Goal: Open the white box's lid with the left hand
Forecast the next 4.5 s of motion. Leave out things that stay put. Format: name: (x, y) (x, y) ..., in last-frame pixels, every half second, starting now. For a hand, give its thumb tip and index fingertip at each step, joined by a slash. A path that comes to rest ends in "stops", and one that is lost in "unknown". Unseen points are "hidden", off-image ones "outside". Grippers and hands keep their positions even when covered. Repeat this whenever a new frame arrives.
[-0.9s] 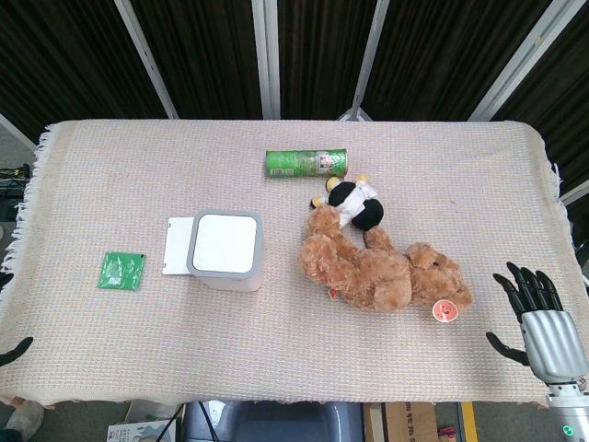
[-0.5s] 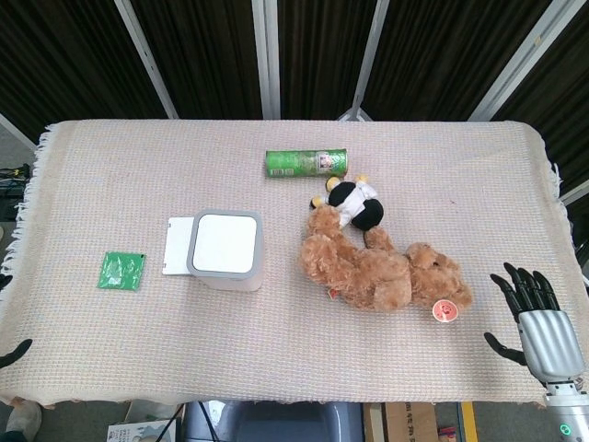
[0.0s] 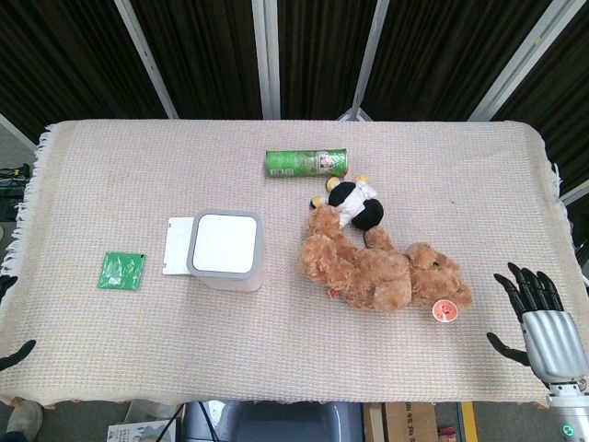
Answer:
white box lid: (225, 243) (225, 243) (225, 243) (225, 243) (225, 243) (225, 243) (226, 243) (224, 241) (224, 228) (224, 215)
left hand: (34, 342)/(17, 278) (56, 297)/(61, 249) (106, 253)/(124, 214) (157, 268)/(180, 241) (183, 283)/(208, 259) (196, 282)/(221, 257) (202, 283)/(227, 259) (202, 284)/(226, 257) (137, 307)/(145, 265) (71, 330)/(64, 274)

